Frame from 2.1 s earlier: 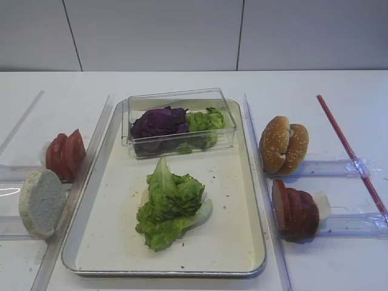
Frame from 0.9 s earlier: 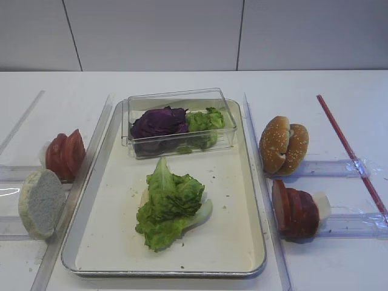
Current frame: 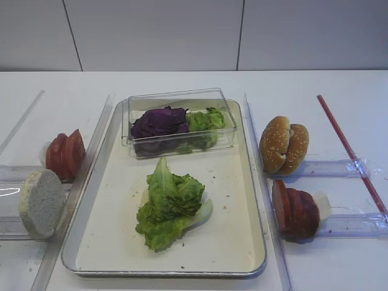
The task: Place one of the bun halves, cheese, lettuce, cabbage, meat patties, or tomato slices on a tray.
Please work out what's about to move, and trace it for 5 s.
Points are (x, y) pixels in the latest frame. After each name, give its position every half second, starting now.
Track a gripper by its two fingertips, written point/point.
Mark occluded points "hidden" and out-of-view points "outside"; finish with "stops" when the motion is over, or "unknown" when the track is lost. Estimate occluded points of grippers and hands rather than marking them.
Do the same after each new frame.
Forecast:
red tomato slice: (75, 153) (75, 153) (75, 153) (75, 153) (75, 153) (75, 153) (76, 154) (76, 154) (75, 153) (74, 150) (82, 161)
robot's left gripper: outside outside outside/(13, 111) (14, 112)/(35, 111) (55, 126)/(74, 126) (60, 140)/(79, 140) (68, 149)/(86, 149) (75, 156)/(90, 157) (75, 153)/(81, 153) (79, 126)/(85, 126) (80, 165)/(87, 165)

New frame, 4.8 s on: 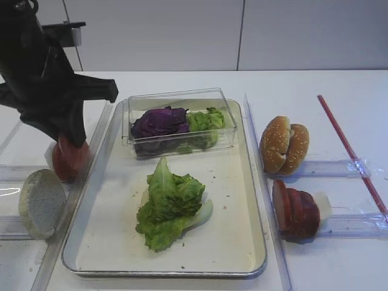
red tomato slice: (74, 149) (95, 181) (140, 201) (182, 193) (184, 188) (181, 190) (181, 196) (173, 197) (166, 198) stops
large green lettuce leaf: (171, 205) (171, 205) (171, 205) (171, 205) (171, 205) (171, 206) (170, 209) (167, 211) (164, 213) stops
robot's left gripper: (74, 142)/(80, 142) (94, 180)/(101, 180) (143, 203)/(149, 202) (184, 187)/(190, 186) (184, 175)/(189, 174) (182, 191)/(187, 190) (180, 198)/(188, 196) (164, 206)/(182, 203) (152, 206)/(174, 203) (144, 175)/(166, 173) (133, 168)/(156, 167)

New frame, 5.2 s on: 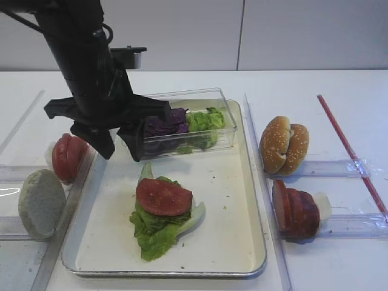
robot's left gripper: (114, 156)/(137, 158) (58, 118)/(82, 118) outside/(20, 97) outside outside outside outside outside stops

